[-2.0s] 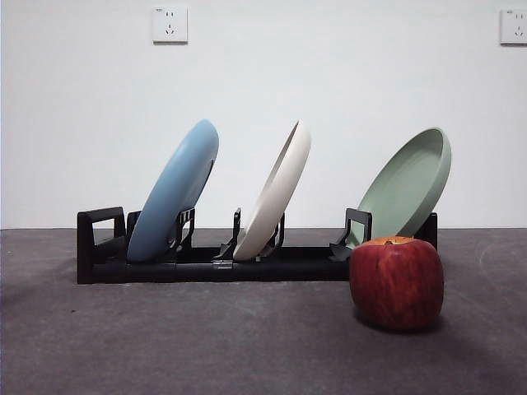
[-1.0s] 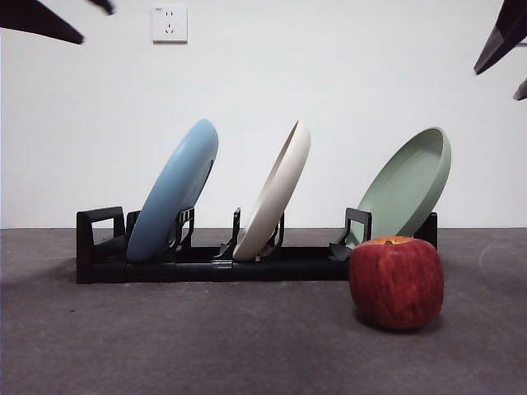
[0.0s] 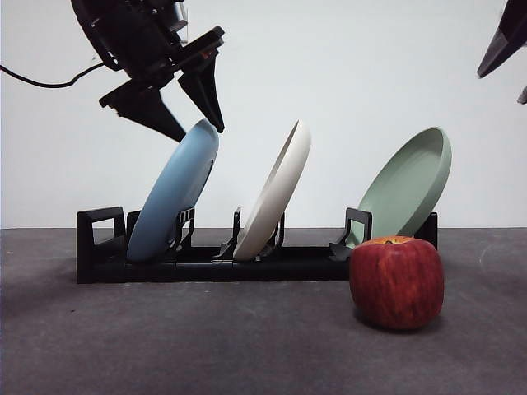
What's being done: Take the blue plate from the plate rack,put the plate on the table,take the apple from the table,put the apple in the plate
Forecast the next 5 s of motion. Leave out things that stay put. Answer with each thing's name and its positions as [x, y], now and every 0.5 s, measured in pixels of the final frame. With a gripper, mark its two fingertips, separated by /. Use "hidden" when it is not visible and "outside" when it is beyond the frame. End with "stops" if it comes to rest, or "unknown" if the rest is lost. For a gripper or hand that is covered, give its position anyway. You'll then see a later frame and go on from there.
blue plate: [173, 191] [188, 138] [183, 12] hidden [125, 231] [173, 306] [177, 311] stops
red apple: [396, 283] [396, 283] [396, 283] [396, 283] [396, 283] [396, 283] [396, 283] [397, 283] [405, 278] [266, 197] [195, 270]
left gripper: [187, 142]/[222, 132] [214, 93]/[224, 94] outside outside [186, 233]/[196, 215] [233, 279]/[265, 273] [251, 177]/[325, 206] outside outside outside outside
right gripper: [479, 77]/[519, 101] [480, 77]/[520, 102] [480, 77]/[520, 102] [480, 77]/[520, 102] [481, 76]/[520, 101] [468, 68]/[513, 101] [422, 107]/[486, 140] [360, 249]/[447, 240] [358, 298]/[441, 270] [217, 211]/[301, 208] [150, 287]/[232, 274]

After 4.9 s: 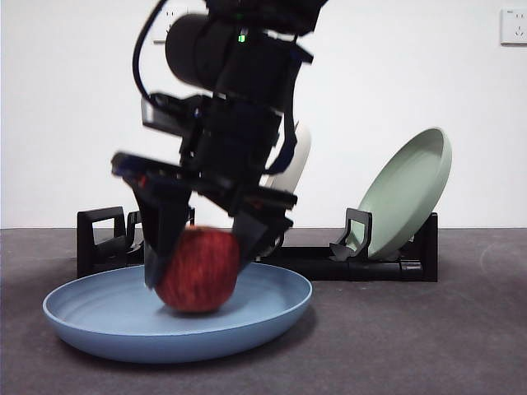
red apple: [197, 269] [185, 273] [180, 273] stops
right gripper: [152, 286]/[233, 272] [141, 284]/[226, 279] [224, 59]/[299, 93] outside [402, 123]/[399, 114] [404, 128]/[399, 119] [404, 128]/[399, 119] [404, 128]/[399, 119] [404, 128]/[399, 119] [442, 96]/[437, 88] outside

